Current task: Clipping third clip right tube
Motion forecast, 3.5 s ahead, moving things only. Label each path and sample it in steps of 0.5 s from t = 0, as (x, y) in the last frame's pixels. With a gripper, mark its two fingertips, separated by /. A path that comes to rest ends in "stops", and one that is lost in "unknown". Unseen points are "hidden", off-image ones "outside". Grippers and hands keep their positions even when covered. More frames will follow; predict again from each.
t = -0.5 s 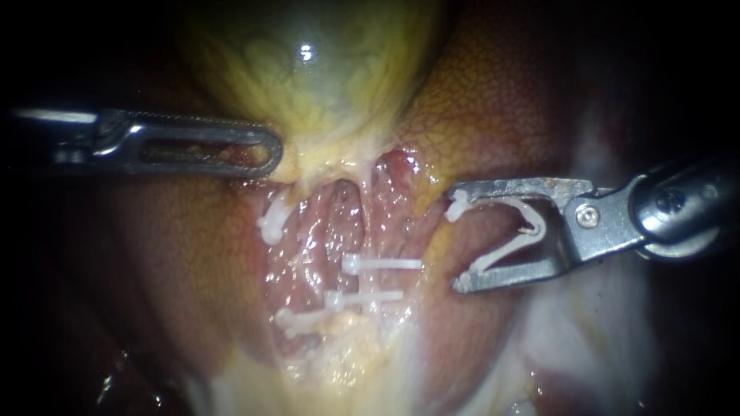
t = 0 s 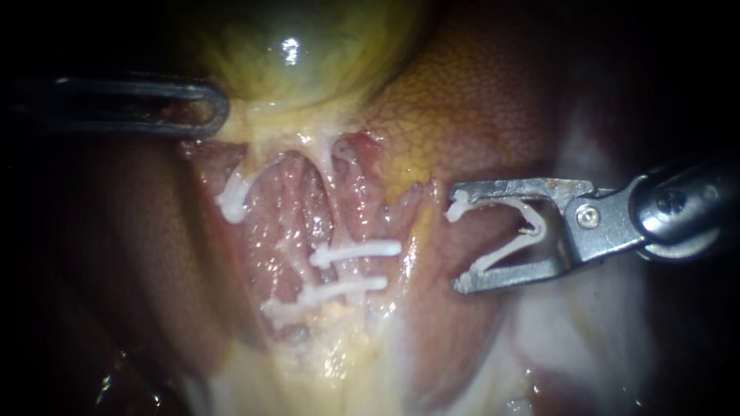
white surgical clip: (499, 236) (452, 226) (405, 217) (362, 206) (338, 193) (332, 188) (326, 183) (323, 180)
right gripper: (450, 191)/(453, 285) (411, 184)/(407, 272) (371, 177)/(362, 259) (331, 171)/(319, 245) (294, 166)/(294, 228) (285, 168)/(284, 217) (276, 171)/(273, 205) (271, 172)/(267, 199)

